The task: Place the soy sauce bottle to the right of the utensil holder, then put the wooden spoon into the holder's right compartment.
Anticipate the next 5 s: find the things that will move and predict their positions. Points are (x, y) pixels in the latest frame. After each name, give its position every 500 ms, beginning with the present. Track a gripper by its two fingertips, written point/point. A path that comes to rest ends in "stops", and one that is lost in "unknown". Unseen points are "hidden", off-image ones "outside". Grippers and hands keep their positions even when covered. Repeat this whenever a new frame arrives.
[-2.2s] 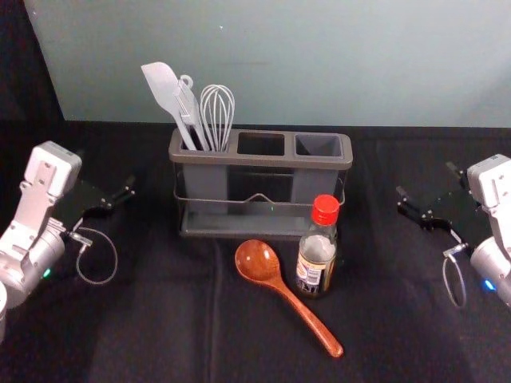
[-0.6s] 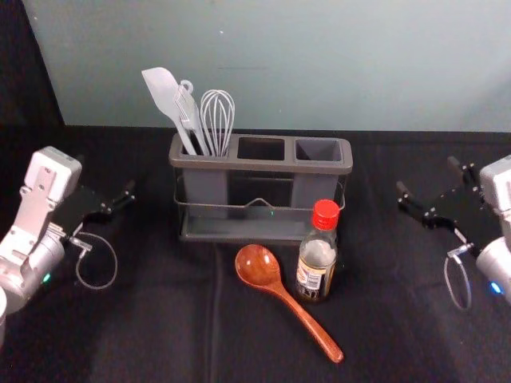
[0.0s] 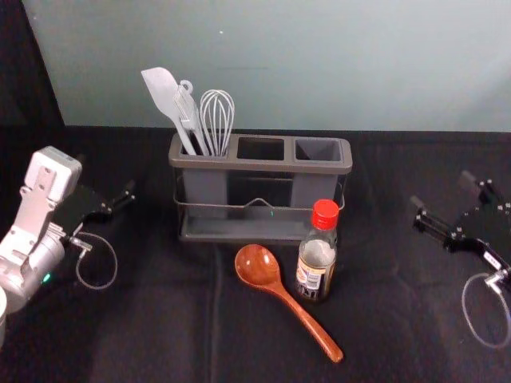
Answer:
soy sauce bottle with red cap: (317, 250) (317, 250) (317, 250) (317, 250) (317, 250) (317, 250) (322, 248) (346, 241) (371, 235) (390, 225) (387, 205)
robot's right gripper: (412, 203)/(460, 177) (377, 245)/(412, 208) (338, 259)/(364, 214) (321, 247)/(346, 203) (302, 240)/(328, 196) (301, 237)/(326, 196) (307, 227)/(321, 204) (309, 224)/(320, 207) (333, 214)/(345, 197) (397, 195)/(412, 180) (402, 167)/(417, 156)

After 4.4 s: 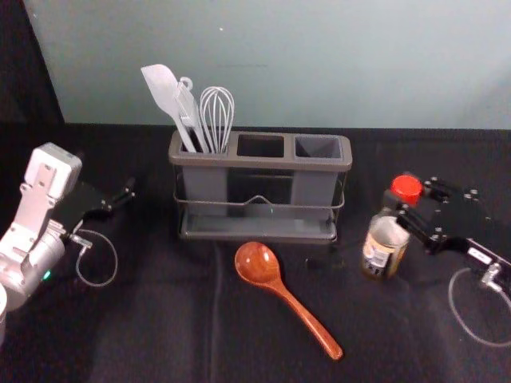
soy sauce bottle with red cap: (390, 229) (387, 209) (384, 189) (381, 178) (376, 182) stops
robot's right gripper: (387, 199)/(402, 184) (405, 172)/(420, 160) (385, 150)/(400, 139) (378, 144)/(393, 134) (373, 148)/(387, 139) (370, 154)/(385, 144) (368, 155)/(386, 143) (361, 161)/(395, 137) (364, 157)/(400, 131) (370, 133)/(410, 100) (308, 175)/(343, 133)

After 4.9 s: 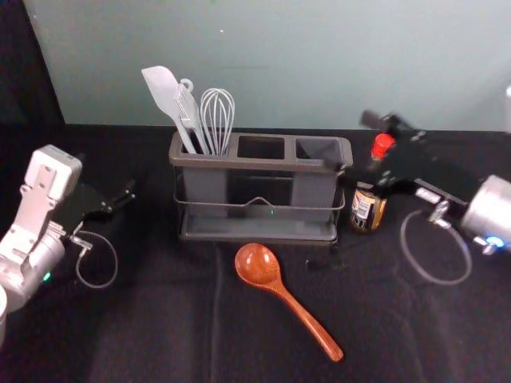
robot's right gripper: (324, 161)/(360, 120) (266, 236)/(298, 199) (252, 271)/(285, 236) (245, 279)/(278, 245) (241, 285)/(273, 252) (242, 289)/(274, 255) (241, 287)/(273, 254) (237, 286)/(268, 252) (234, 286)/(265, 250) (235, 285)/(265, 250) (237, 282)/(263, 252)

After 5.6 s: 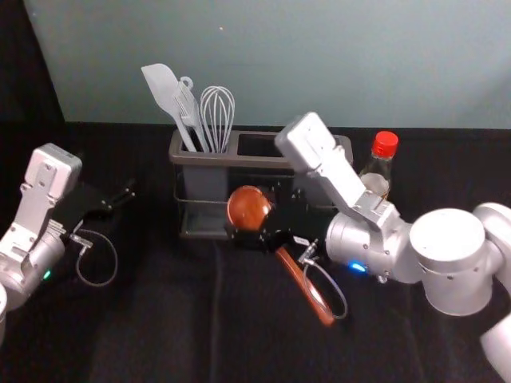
wooden spoon: (277, 247) (284, 164) (304, 98) (313, 64) (309, 60) (307, 67) (309, 80) (315, 89) (318, 102) (319, 117) (320, 131)
robot's right gripper: (228, 230)/(257, 196) (237, 138)/(276, 98) (262, 54)/(306, 13) (275, 27)/outside (267, 28)/outside (264, 36)/(304, 1) (266, 50)/(306, 16) (281, 58)/(320, 25) (287, 72)/(325, 38) (293, 88)/(330, 54) (298, 102)/(335, 71)

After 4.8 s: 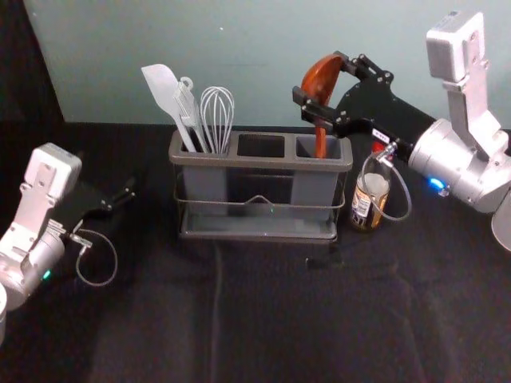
wooden spoon: (320, 125) (319, 139) (318, 149) (318, 152) (317, 155) (311, 157) (306, 156) stops
robot's right gripper: (296, 97)/(333, 64) (297, 111)/(333, 80) (295, 119)/(330, 89) (295, 121)/(329, 92) (295, 124)/(330, 95) (293, 127)/(334, 92) (291, 122)/(333, 87) (320, 106)/(373, 72) (368, 163)/(431, 136) (380, 208)/(438, 193) (373, 226)/(425, 215)

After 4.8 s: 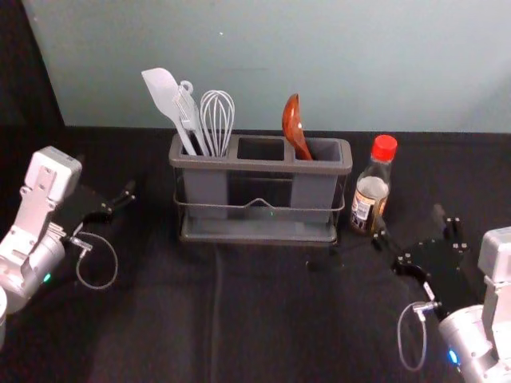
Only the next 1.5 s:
robot's right gripper: (377, 221)/(432, 209) (369, 227)/(420, 216) stops

